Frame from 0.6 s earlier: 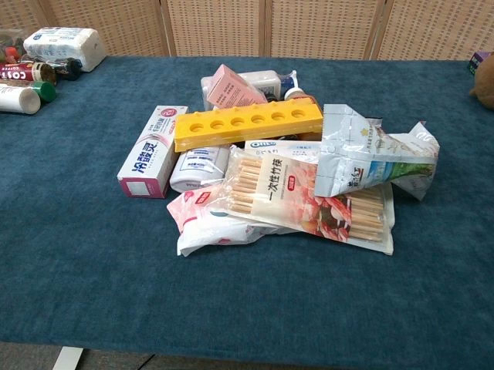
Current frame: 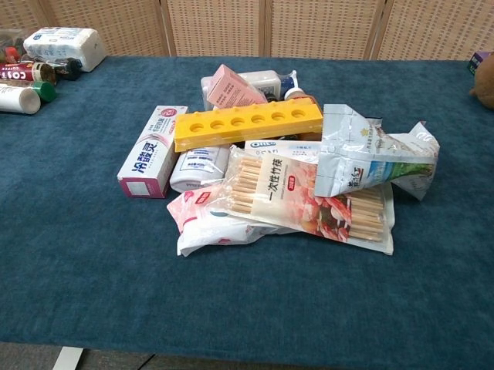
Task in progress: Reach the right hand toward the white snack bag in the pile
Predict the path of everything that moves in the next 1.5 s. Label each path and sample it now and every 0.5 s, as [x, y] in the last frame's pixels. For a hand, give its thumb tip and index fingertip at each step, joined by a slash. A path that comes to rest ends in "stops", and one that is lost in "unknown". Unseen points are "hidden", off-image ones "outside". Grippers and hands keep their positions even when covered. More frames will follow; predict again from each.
white snack bag: [376, 155] [376, 155] [383, 148] [411, 121]
robot hand: outside [460, 199]/[418, 103] [411, 196]/[381, 121] [420, 163]/[417, 104]

